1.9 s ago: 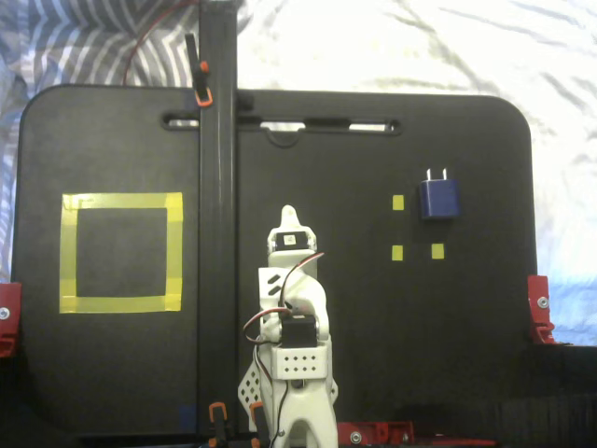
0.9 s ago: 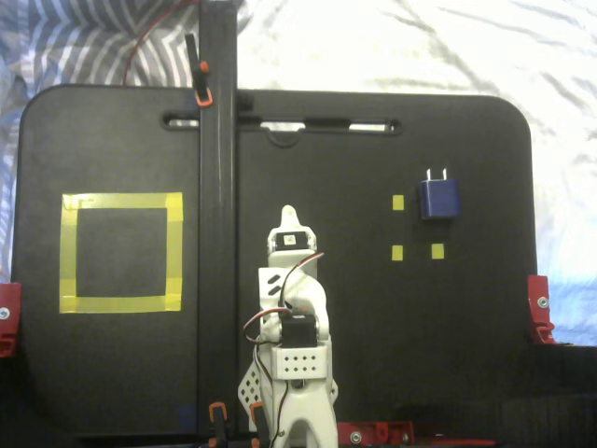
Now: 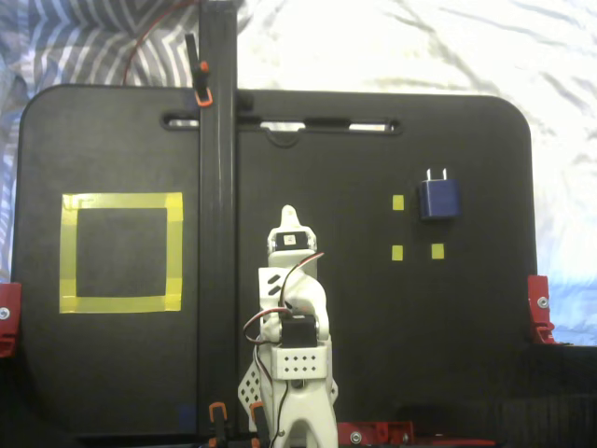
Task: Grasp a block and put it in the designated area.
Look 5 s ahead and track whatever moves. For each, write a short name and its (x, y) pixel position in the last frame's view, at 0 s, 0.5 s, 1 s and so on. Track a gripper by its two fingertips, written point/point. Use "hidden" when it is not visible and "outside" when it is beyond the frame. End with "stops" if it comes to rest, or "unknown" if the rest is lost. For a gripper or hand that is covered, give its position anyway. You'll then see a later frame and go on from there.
white robot gripper: (287, 206)/(289, 209) (287, 206)/(289, 209) (287, 206)/(289, 209) (288, 206)/(290, 209) (296, 200)/(298, 203) (304, 172)/(307, 174) (312, 140)/(317, 142) (310, 148)/(315, 149) (358, 186)/(364, 188) (404, 192)/(409, 194) (444, 197)/(450, 199)

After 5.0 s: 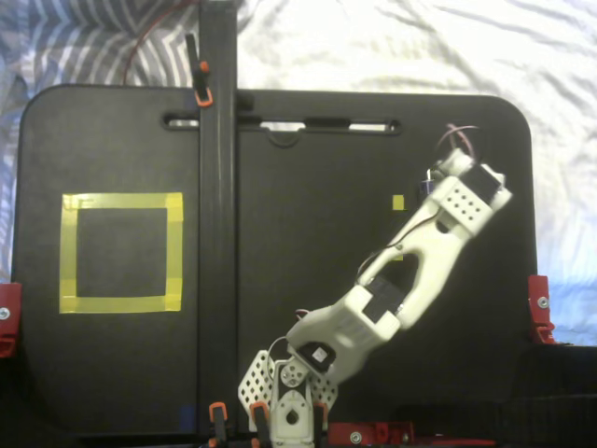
blue plug charger: (438, 197) (438, 197) (438, 197) (438, 197) (438, 197) hidden hidden hidden (412, 186) (364, 174) (277, 173)
white robot gripper: (444, 197)/(450, 199) (451, 202)/(458, 203) (423, 198)/(459, 204) (409, 197)/(460, 204) (408, 200)/(460, 204) (415, 201)/(459, 203) (422, 201)/(459, 202) (416, 199)/(452, 199) (396, 189)/(434, 191) (345, 174)/(383, 179) (257, 177)/(296, 174)

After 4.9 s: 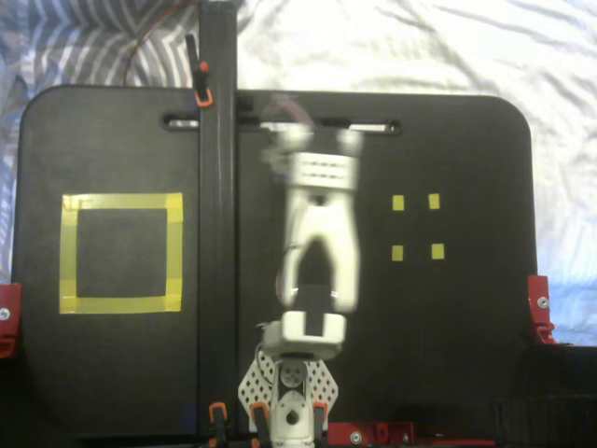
blue plug charger: (292, 168) (215, 191) (155, 223) (130, 245) (124, 248) (122, 248) stops
white robot gripper: (272, 172)/(312, 170) (197, 200)/(234, 189) (137, 233)/(174, 219) (110, 253)/(148, 241) (105, 255)/(143, 246) (101, 255)/(141, 246) (94, 253)/(140, 245) (86, 252)/(140, 244) (84, 245)/(140, 239) (83, 237)/(140, 233) (93, 224)/(136, 221)

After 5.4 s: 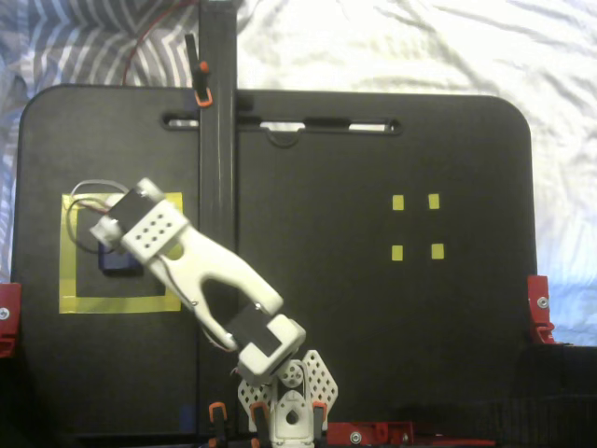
white robot gripper: (105, 210)/(130, 209) (185, 129)/(194, 125) (264, 93)/(270, 92) (298, 82)/(302, 85) (308, 100)/(310, 103) (298, 141)/(300, 144) (293, 164)/(295, 167) (287, 187)/(289, 189) (287, 199)/(289, 201) (288, 206)/(290, 209) (290, 207)/(291, 210)

